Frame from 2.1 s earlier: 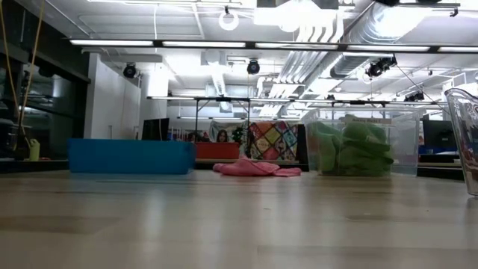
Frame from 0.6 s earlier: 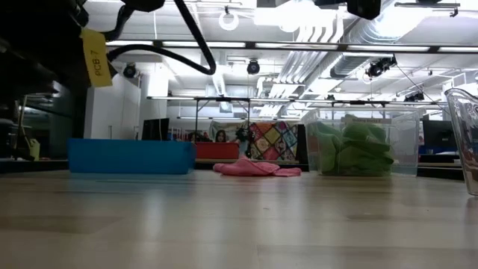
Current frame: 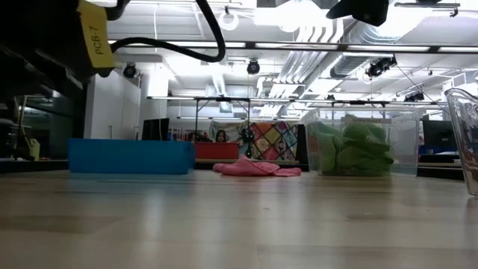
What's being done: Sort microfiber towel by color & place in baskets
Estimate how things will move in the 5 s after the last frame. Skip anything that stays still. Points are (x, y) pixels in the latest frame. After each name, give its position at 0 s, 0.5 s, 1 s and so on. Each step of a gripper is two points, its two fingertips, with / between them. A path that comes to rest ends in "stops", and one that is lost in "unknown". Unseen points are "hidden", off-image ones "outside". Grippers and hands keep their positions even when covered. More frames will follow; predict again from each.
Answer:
orange towel: hidden hidden hidden (199, 62) (252, 65) (244, 48) (254, 36) (257, 23) hidden hidden hidden
robot's right gripper: outside/(327, 17) outside/(327, 17) outside/(327, 17) outside outside outside outside outside outside outside outside

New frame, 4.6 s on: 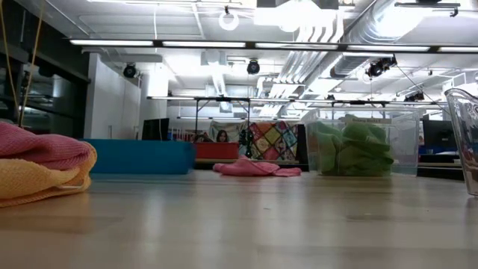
orange towel: hidden hidden hidden hidden hidden (472, 88) (468, 93) (468, 93) hidden (471, 114) (471, 114)
robot's right gripper: outside outside outside outside outside outside outside outside outside outside outside/(396, 13)

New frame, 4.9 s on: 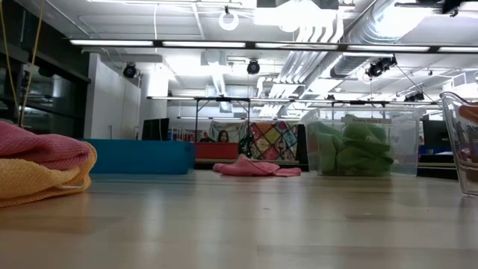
pink towel: (36, 148) (36, 148) (36, 148) (36, 148) (38, 149) (97, 51) (148, 45) (160, 93) (148, 130) (130, 140) (139, 150)
robot's left gripper: outside (54, 54)/(41, 33) outside outside outside outside outside (168, 55)/(168, 55) (142, 91)/(142, 91) (134, 135)/(134, 135) (137, 123)/(144, 123)
robot's right gripper: outside/(440, 13) outside/(337, 21) outside/(356, 27) outside/(352, 24) outside/(348, 25) outside/(350, 27) (331, 8)/(338, 36) (328, 9)/(337, 37) (328, 5)/(340, 35) (315, 13)/(332, 38) (296, 6)/(316, 32)

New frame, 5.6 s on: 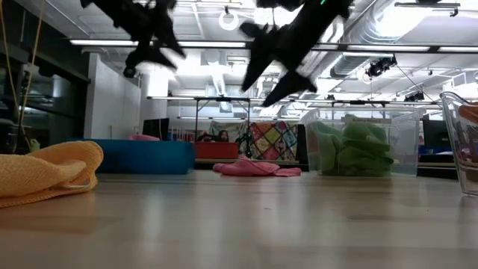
pink towel: (254, 168) (254, 168) (255, 169) (249, 157) (234, 124) (196, 93) (166, 107) (160, 125) (161, 117) (165, 124) (170, 145)
robot's left gripper: (177, 67)/(185, 57) (181, 21)/(187, 9) (181, 21)/(185, 11) (181, 19)/(184, 10) outside outside outside outside outside outside (170, 1)/outside
robot's right gripper: (242, 91)/(262, 106) (235, 138)/(255, 142) (242, 165)/(264, 166) (248, 184)/(263, 184) (253, 127)/(253, 127) (204, 56)/(204, 56) (179, 93)/(179, 93) (171, 99)/(179, 109) (157, 46)/(171, 64) (154, 68)/(167, 92) (209, 51)/(222, 64)

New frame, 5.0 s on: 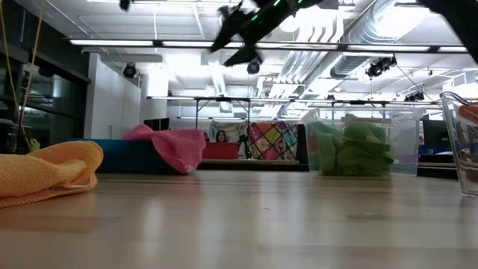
pink towel: (170, 145) (170, 145) (170, 145) (171, 138) (163, 132) (138, 141) (131, 138) stops
robot's left gripper: (170, 1)/outside (186, 94)/(190, 91) (185, 132)/(189, 132) (189, 135)/(190, 135) (167, 80)/(167, 80) (134, 134)/(134, 134) (140, 136)/(144, 136) (152, 93)/(161, 90) (153, 84)/(162, 74) (101, 96)/(76, 82) (103, 138)/(69, 132)
robot's right gripper: (209, 51)/(222, 64) (268, 34)/(282, 43) (283, 35)/(298, 44) (283, 36)/(299, 44) (284, 36)/(299, 44) (280, 34)/(296, 42) (280, 34)/(296, 42) (286, 38)/(301, 45) (286, 37)/(298, 45) (288, 22)/(297, 40) outside/(311, 21)

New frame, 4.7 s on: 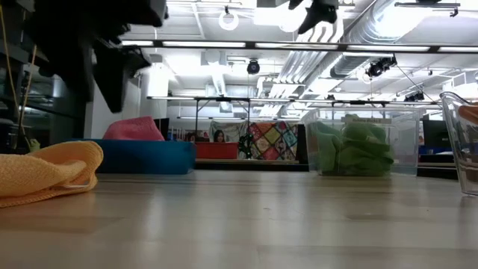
orange towel: (45, 174) (44, 175) (53, 172) (126, 138) (272, 54) (258, 49) (253, 39) (267, 32) (306, 27) hidden hidden
robot's left gripper: (116, 111)/(89, 101) (89, 151)/(54, 150) (69, 187)/(56, 188) (207, 66)/(207, 66) outside outside outside outside outside outside outside
robot's right gripper: (292, 11)/(301, 33) outside/(327, 17) outside outside outside outside outside outside outside outside outside

